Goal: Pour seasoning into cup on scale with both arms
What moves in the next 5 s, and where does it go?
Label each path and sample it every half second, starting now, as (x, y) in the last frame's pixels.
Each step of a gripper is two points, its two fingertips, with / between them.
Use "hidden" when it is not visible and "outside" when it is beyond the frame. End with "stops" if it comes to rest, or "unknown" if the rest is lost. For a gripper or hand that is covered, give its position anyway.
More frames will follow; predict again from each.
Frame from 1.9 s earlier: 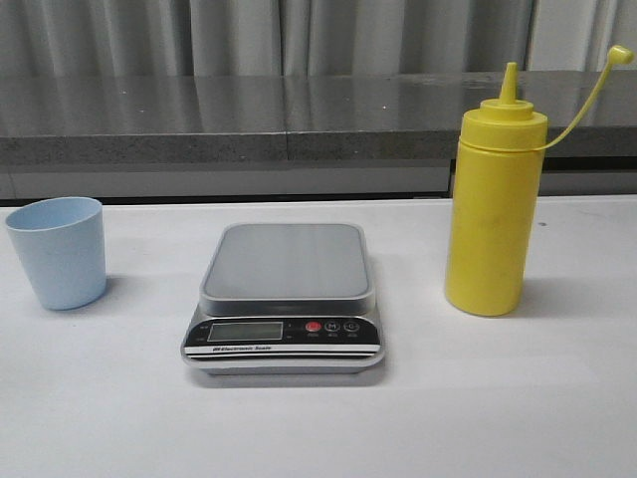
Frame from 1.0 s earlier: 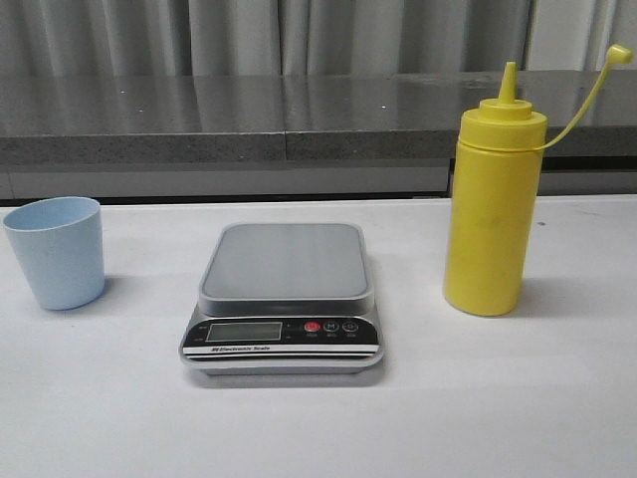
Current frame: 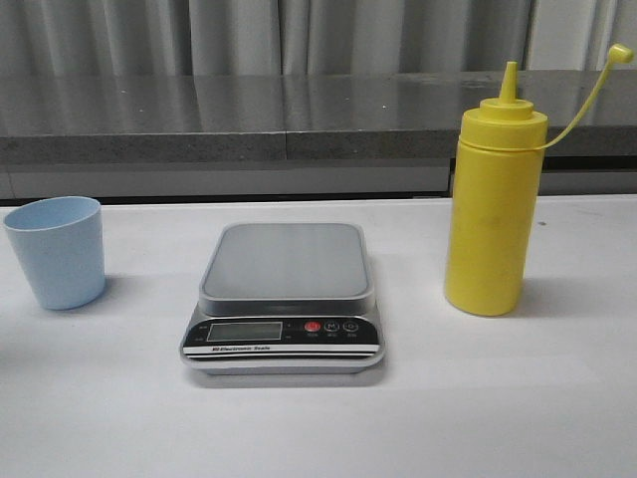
light blue cup: (60, 252) (60, 252) (60, 252) (54, 253) (46, 254) (97, 188) (209, 165) (286, 195) (291, 211) stops
robot's left gripper: outside outside outside outside/(11, 237) outside (7, 181)/(10, 180) (164, 116)/(167, 115) (247, 179)/(250, 179) (249, 184)/(252, 184) (231, 206)/(266, 206) (229, 173)/(278, 170)

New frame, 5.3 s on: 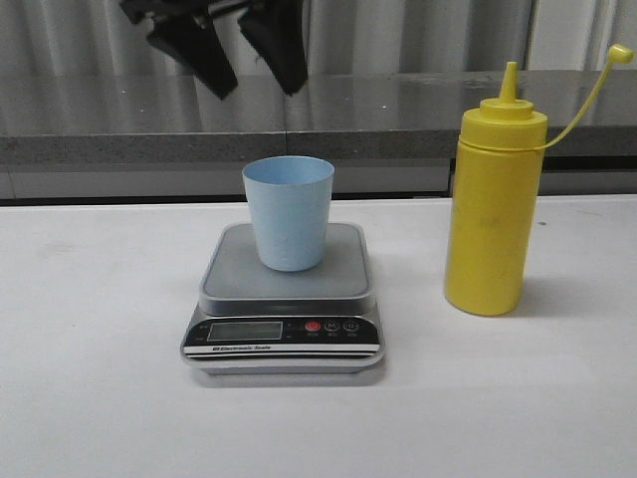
robot's left gripper: (210, 92)/(263, 84) outside outside stops

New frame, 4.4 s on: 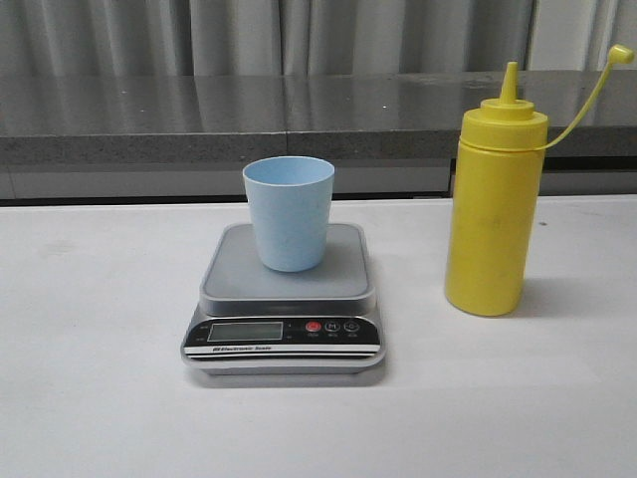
yellow squeeze bottle: (495, 204) (495, 204) (495, 204) (495, 204) (495, 204) (495, 204) (494, 204) (493, 202) (492, 202) (493, 186) (495, 118)
robot's right gripper: outside outside outside outside (562, 198)/(621, 183) (512, 263)/(567, 244) (485, 221)/(541, 201) (464, 195)/(517, 176) (464, 216)/(512, 198) (464, 216)/(512, 198) (467, 132)/(518, 110)

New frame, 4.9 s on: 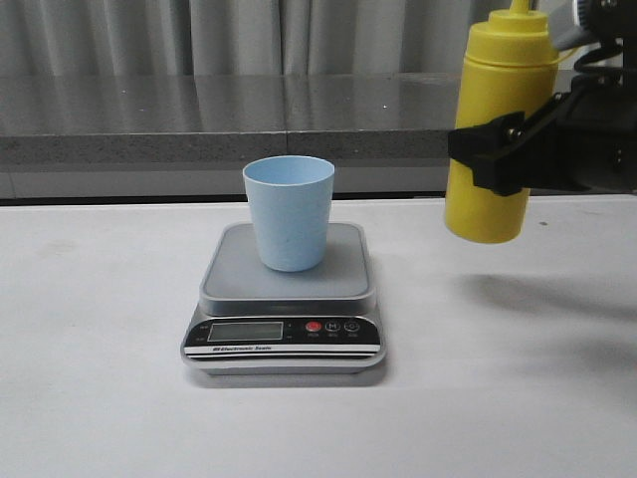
yellow squeeze bottle: (501, 122) (474, 101) (448, 79) (442, 112) (423, 104) (413, 87) (400, 75) (411, 78) (427, 80) (441, 77) (455, 74)
robot's right gripper: (466, 140)/(517, 120) (458, 114)/(500, 77) (431, 102)/(461, 50) (429, 134)/(441, 74) (421, 130)/(417, 69) (418, 109)/(401, 48) (409, 98)/(382, 40) (403, 93)/(374, 36) (433, 126)/(423, 66) (427, 125)/(462, 73) (415, 81)/(472, 50)

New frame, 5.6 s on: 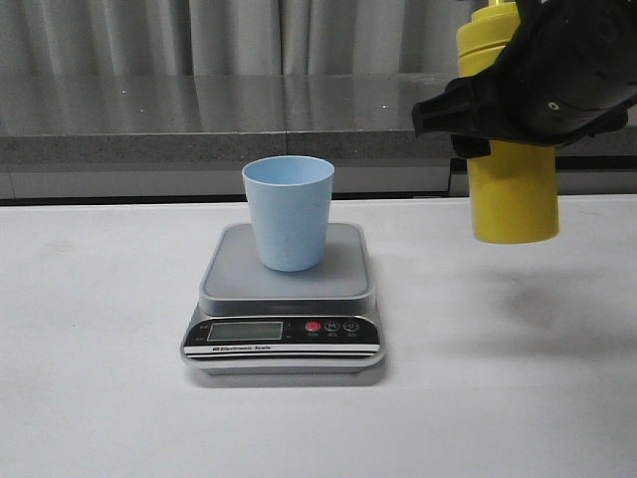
yellow squeeze bottle: (507, 122) (507, 116) (506, 106) (522, 84) (508, 50) (484, 79) (456, 150) (452, 191) (452, 197) (457, 200) (464, 203)
robot's right gripper: (467, 130)/(534, 112) (467, 130)/(535, 112) (465, 118)/(533, 100) (473, 92)/(539, 66) (479, 49)/(541, 36) (458, 67)/(510, 56) (425, 162)/(470, 144) (427, 210)/(471, 192) (421, 212)/(475, 189) (424, 220)/(478, 196) (446, 218)/(505, 195)

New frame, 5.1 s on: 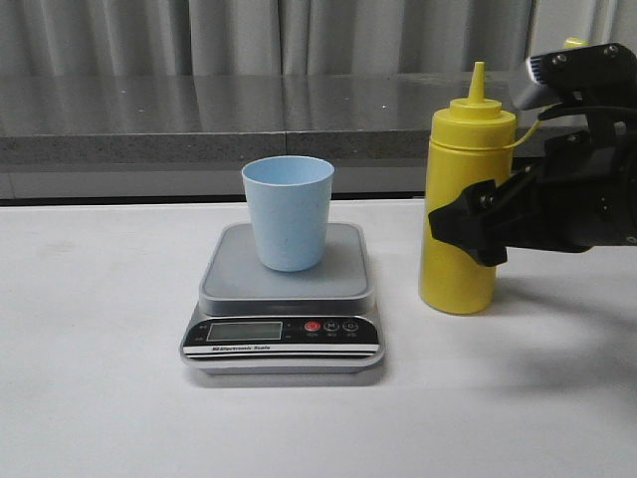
robot's right gripper: (453, 222)/(512, 199) (486, 240)/(551, 216) (534, 177)/(608, 155) outside outside stops

